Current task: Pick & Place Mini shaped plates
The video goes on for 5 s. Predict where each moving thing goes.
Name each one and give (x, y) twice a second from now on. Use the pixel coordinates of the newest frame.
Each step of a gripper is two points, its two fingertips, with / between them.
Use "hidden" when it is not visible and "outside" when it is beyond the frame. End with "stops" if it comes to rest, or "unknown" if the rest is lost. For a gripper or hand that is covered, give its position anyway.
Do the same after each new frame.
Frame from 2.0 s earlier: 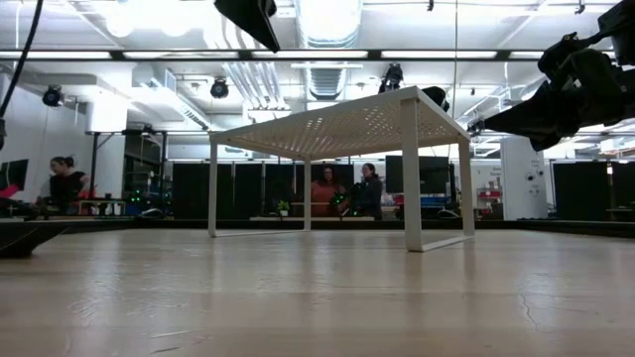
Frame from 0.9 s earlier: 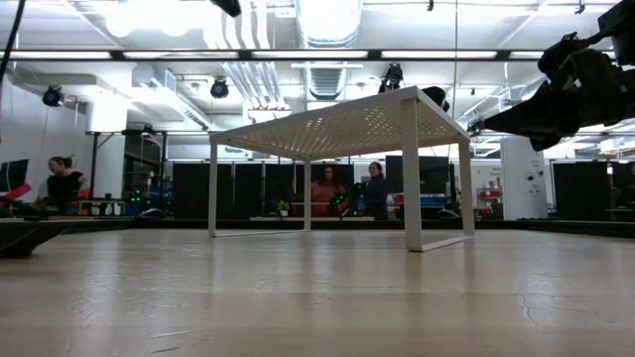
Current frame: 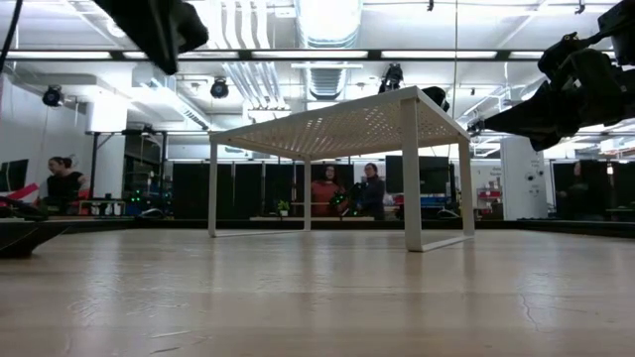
robot's left gripper: (173, 64)/(167, 58) (105, 87)/(98, 81) (86, 84)/(77, 76) (47, 106)/(36, 98) outside outside outside (8, 215)/outside outside outside outside

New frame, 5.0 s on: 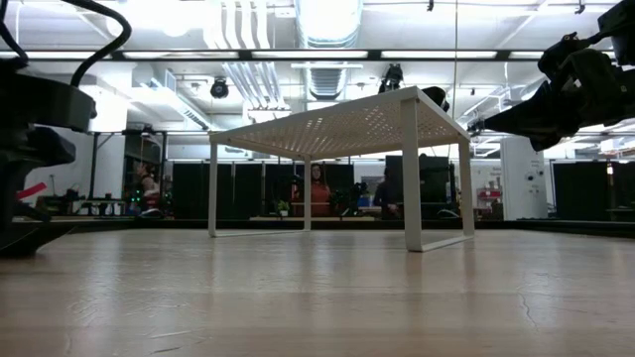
black angular mini plate: (15, 239) (36, 206) (124, 149) (192, 113) (228, 109) (264, 106) (279, 112) (280, 117) hidden hidden hidden
robot's left gripper: outside (17, 203)/(17, 203) (108, 135)/(108, 135) (211, 88)/(211, 88) (246, 86)/(246, 86) (270, 97)/(270, 97) (274, 115)/(274, 115) (272, 117)/(272, 117) (275, 116)/(273, 117) (268, 104)/(266, 106) (266, 112)/(265, 112)

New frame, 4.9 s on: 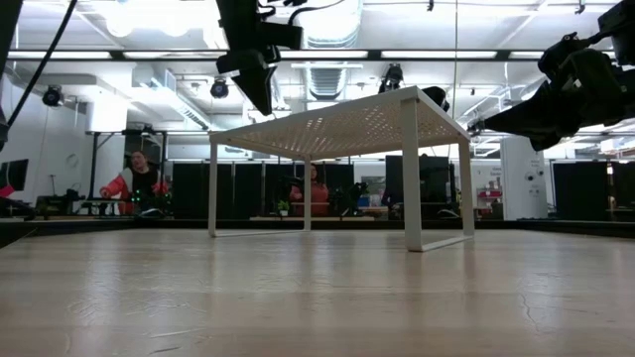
robot's left gripper: (267, 109)/(267, 110) (264, 117)/(264, 117) (257, 103)/(257, 103) (244, 80)/(242, 80) (191, 39)/(185, 33) (124, 63)/(112, 55) outside outside outside outside outside

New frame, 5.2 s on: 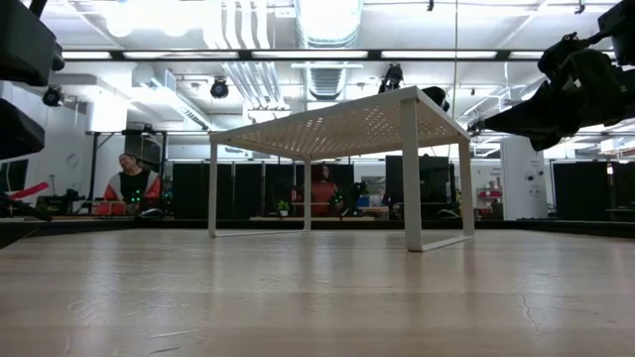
black angular mini plate: (2, 236) (5, 235) (56, 149) (189, 90) (244, 76) (274, 88) (284, 106) (284, 114) (283, 115) hidden hidden
robot's left gripper: outside outside (44, 137)/(43, 137) (182, 85)/(182, 85) (238, 71)/(238, 71) (269, 84)/(269, 84) (277, 106)/(277, 106) (272, 112)/(272, 112) (276, 110)/(276, 110) (269, 110)/(267, 111) (257, 99)/(255, 97)

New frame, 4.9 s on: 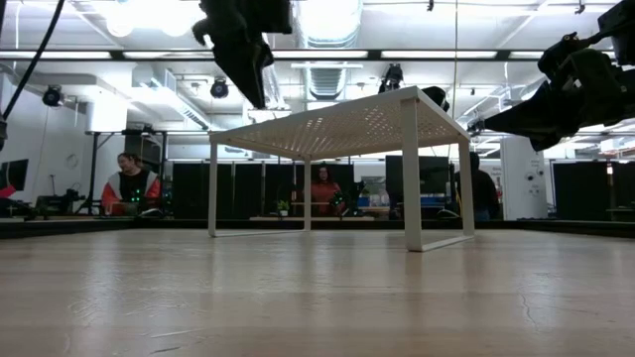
robot's left gripper: (261, 101)/(259, 101) (227, 72)/(222, 67) (115, 26)/(98, 9) outside outside outside outside outside outside outside (28, 124)/(28, 124)

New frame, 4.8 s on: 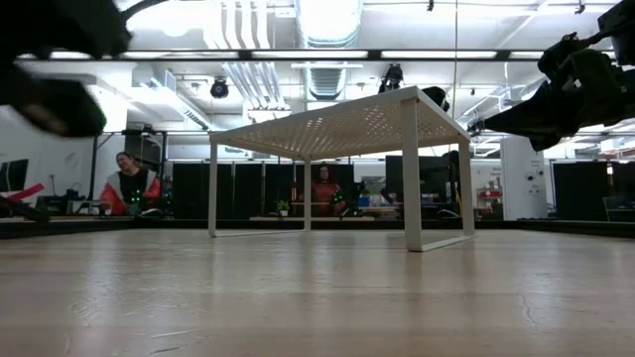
black rounded mini plate: hidden hidden (220, 57) (249, 80) (271, 93) (282, 100) (284, 107) (287, 113) (284, 117) (282, 122) (282, 122)
robot's left gripper: outside (144, 86)/(144, 86) (230, 54)/(230, 54) (252, 77)/(252, 77) (277, 75)/(277, 75) (278, 100)/(278, 100) (287, 99)/(287, 99) (284, 108)/(284, 108) (286, 107)/(284, 107) (282, 102)/(278, 104) (297, 52)/(297, 52)

